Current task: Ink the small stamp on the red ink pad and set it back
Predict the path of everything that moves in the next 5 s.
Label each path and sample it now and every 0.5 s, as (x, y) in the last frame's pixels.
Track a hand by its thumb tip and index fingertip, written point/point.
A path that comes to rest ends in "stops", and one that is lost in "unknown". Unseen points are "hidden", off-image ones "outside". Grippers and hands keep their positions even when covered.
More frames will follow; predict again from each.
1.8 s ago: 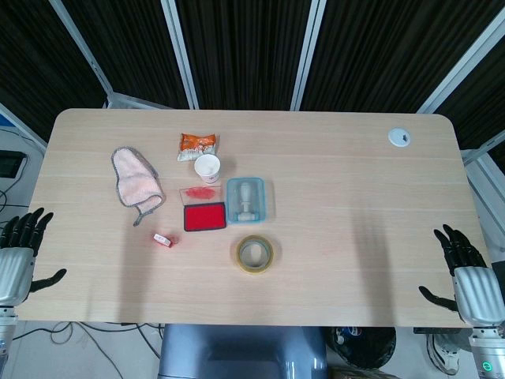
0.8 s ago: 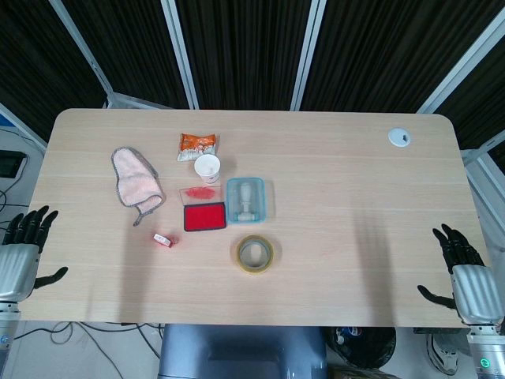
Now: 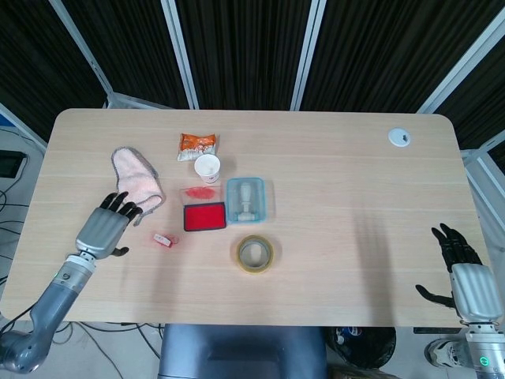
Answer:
small red and white stamp: (163, 240) (163, 240) (163, 240) (163, 240) (163, 240) (163, 240) (163, 239) (169, 235) (183, 227) (188, 221) (191, 221)
left robot hand: (128, 249)/(141, 211) (143, 249)/(156, 219) (154, 250)/(168, 225) (159, 249)/(172, 228) (161, 248)/(172, 230) (163, 247)/(172, 232) (164, 246)/(171, 234) (170, 241)/(174, 230) (185, 232)/(188, 222) (192, 225)/(194, 216) (194, 225)/(196, 216)

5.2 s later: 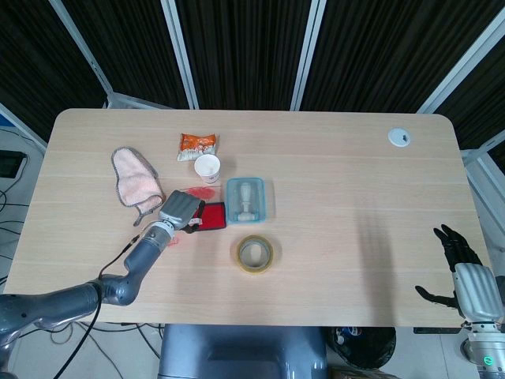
small red and white stamp: (193, 222) (195, 221) (194, 220) (194, 219) (193, 217) (191, 219) (191, 218) (191, 218) (187, 217) (170, 226) (161, 237)
left robot hand: (196, 226)/(198, 217) (197, 225)/(199, 216) (196, 224)/(198, 216) (196, 223)/(198, 214) (196, 222)/(197, 212) (194, 223)/(196, 214) (194, 223)/(195, 213) (194, 223)/(195, 214) (191, 221)/(191, 212) (172, 230)/(173, 220) (164, 242)/(165, 232)

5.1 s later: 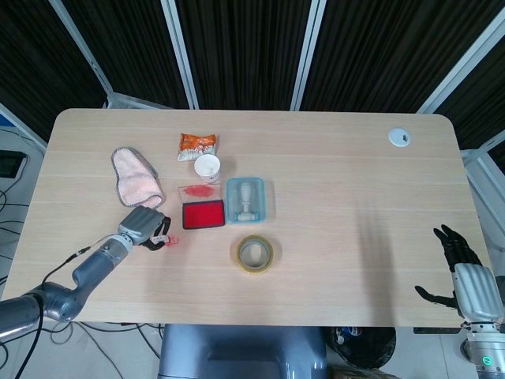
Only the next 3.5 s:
left robot hand: (163, 244)/(164, 235) (165, 244)/(166, 235) (169, 243)/(170, 234) (169, 244)/(170, 235) (167, 243)/(170, 234) (163, 245)/(172, 225) (151, 242)/(163, 204) (135, 236)/(144, 186)

